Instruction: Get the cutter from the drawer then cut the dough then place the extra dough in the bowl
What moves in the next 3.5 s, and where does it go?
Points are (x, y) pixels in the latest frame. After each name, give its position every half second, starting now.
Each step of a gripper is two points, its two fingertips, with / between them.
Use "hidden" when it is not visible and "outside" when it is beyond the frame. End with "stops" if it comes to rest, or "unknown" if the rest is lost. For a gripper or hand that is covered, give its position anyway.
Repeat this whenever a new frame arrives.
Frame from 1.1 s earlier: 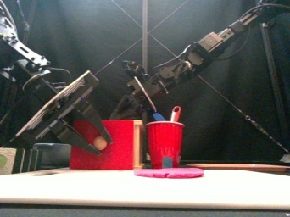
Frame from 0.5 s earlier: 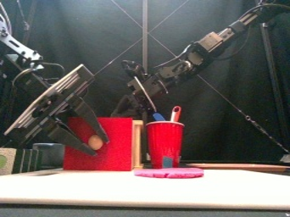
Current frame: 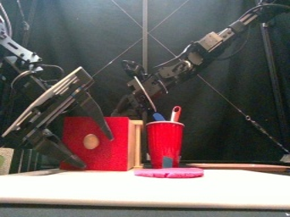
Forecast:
left gripper: (112, 140)/(85, 167) (72, 117)/(42, 148) (77, 92)/(59, 115) (82, 66)/(77, 82) (80, 61)/(78, 76) (77, 62)/(75, 77) (74, 66)/(72, 80) (72, 73)/(69, 86)
right gripper: (109, 122)/(119, 128) (109, 122)/(119, 128) (108, 113)/(117, 121) (107, 104)/(116, 115) (107, 112)/(116, 122) (107, 124)/(115, 132) (110, 117)/(117, 122) (117, 76)/(122, 79)

